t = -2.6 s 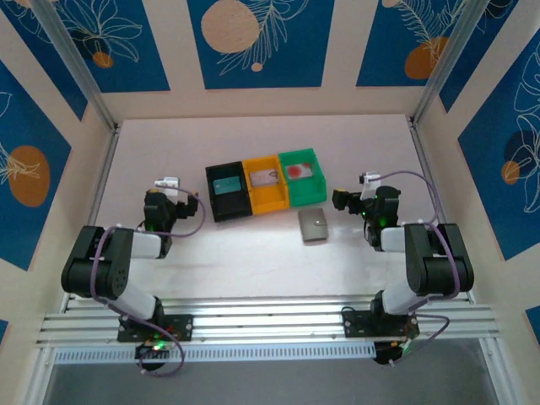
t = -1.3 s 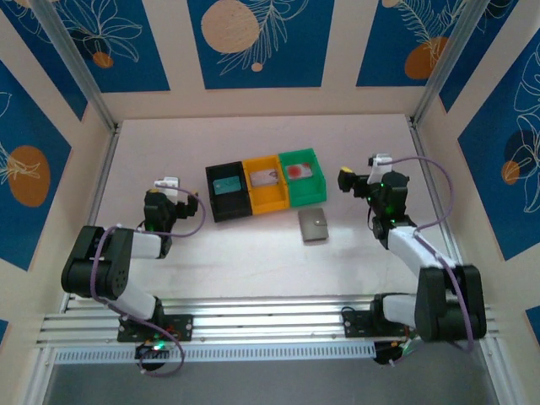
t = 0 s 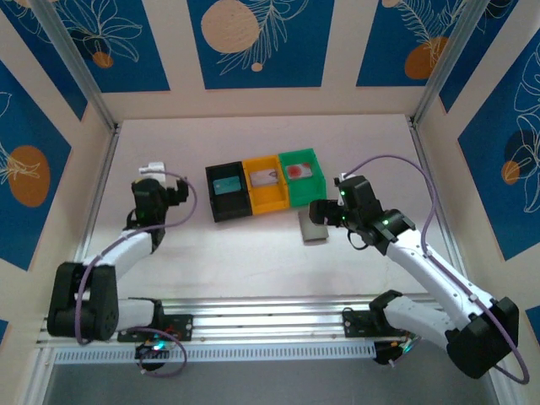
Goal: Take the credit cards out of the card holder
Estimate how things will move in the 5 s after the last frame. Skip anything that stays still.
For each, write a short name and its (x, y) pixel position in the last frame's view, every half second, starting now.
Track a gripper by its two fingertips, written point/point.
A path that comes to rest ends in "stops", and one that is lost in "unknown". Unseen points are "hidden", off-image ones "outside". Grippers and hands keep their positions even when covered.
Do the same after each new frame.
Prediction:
grey card holder: (313, 226) (313, 226) (313, 226) (313, 225) (313, 225) (314, 225) (311, 228) (297, 241) (286, 251) (283, 253) (281, 254)
robot's left gripper: (145, 179)/(176, 175) (143, 173)/(174, 165) (152, 197)/(182, 191) (169, 197)/(197, 191) (187, 210)/(217, 208) (198, 225)/(230, 226) (211, 231)/(242, 234) (220, 236)/(251, 240) (240, 248)/(270, 252) (249, 255)/(278, 256) (246, 258)/(273, 258)
robot's right gripper: (319, 206)/(347, 208) (318, 219)/(336, 219) (311, 220)/(323, 219) (315, 218)/(324, 218) (318, 220)/(327, 219) (319, 222)/(324, 222) (321, 222)/(322, 222) (306, 236)/(307, 236) (295, 246)/(295, 246) (291, 246)/(292, 246) (284, 249)/(293, 250)

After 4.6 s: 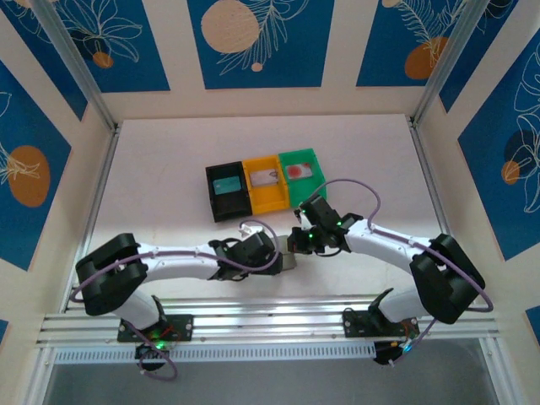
grey card holder: (282, 253) (281, 254) (281, 254) (280, 254) (281, 256) (282, 258) (284, 257) (286, 255) (283, 256) (277, 258) (273, 261)
robot's left gripper: (249, 256)/(277, 257) (245, 258)/(272, 258) (245, 258)/(271, 257) (245, 258)/(271, 257) (245, 258)/(271, 256) (244, 257)/(271, 257) (244, 258)/(272, 257) (241, 257)/(271, 258) (229, 255)/(259, 256) stops
robot's right gripper: (291, 246)/(292, 246) (284, 249)/(293, 249) (282, 247)/(292, 247) (287, 247)/(287, 246) (287, 247)/(288, 247) (292, 253)/(293, 253) (302, 248)/(303, 248) (308, 243)/(309, 244) (296, 240)/(297, 240) stops

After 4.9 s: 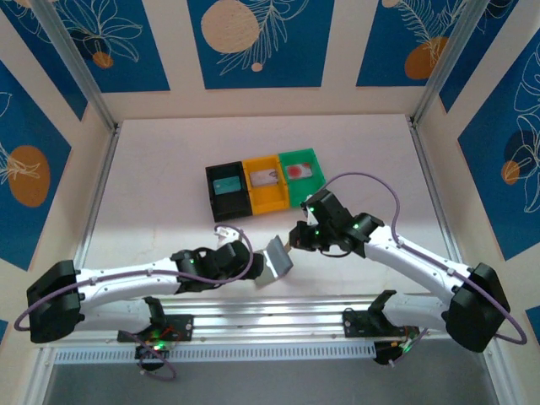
robot's left gripper: (227, 253)/(257, 254) (225, 254)/(255, 255) (228, 256)/(258, 257) (244, 245)/(273, 245) (264, 236)/(291, 236) (279, 244)/(304, 241) (277, 251)/(300, 247) (269, 257)/(289, 252) (269, 256)/(287, 251) (269, 257)/(283, 253) (268, 258)/(281, 254)
robot's right gripper: (293, 239)/(294, 239) (300, 240)/(300, 240) (306, 240)/(307, 240) (313, 248)/(314, 248) (316, 251)/(320, 253) (314, 249)/(315, 250) (304, 253)/(304, 253) (300, 252)/(301, 252) stops

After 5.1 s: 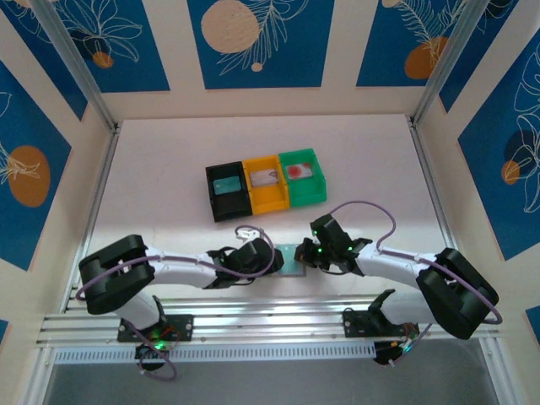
robot's left gripper: (268, 257)/(280, 254) (270, 248)/(281, 244) (276, 247)/(285, 243) (277, 250)/(285, 246) (277, 252)/(283, 249) (279, 251)/(284, 248) (277, 251)/(284, 248) (273, 251)/(283, 247) (279, 248)/(288, 243) (275, 252)/(283, 248) (277, 251)/(283, 248)

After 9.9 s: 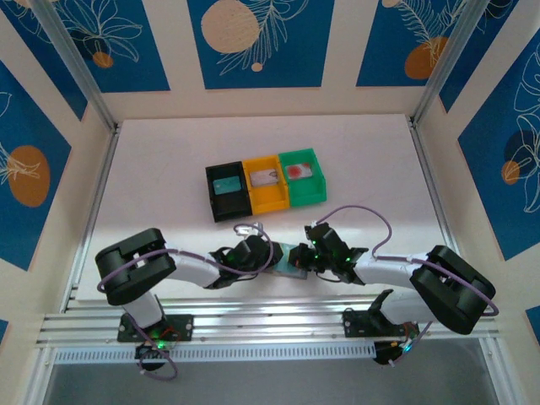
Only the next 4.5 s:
teal credit card: (285, 259) (288, 260) (289, 259) (286, 257) (287, 256) (288, 255) (290, 254) (292, 254) (295, 255) (297, 255)
robot's left gripper: (279, 249)/(283, 247) (280, 250)/(280, 250) (282, 247)/(282, 247) (279, 246)/(279, 246) (275, 245)/(275, 245) (278, 242)/(278, 242) (282, 242)/(282, 242) (283, 242)/(284, 242) (276, 243)/(283, 243) (230, 226)/(250, 232)
robot's right gripper: (291, 256)/(292, 256) (293, 256)/(293, 256) (301, 255)/(301, 256) (305, 255)/(306, 255) (298, 249)/(307, 252) (294, 251)/(302, 253) (294, 250)/(299, 251) (299, 249)/(300, 249) stops

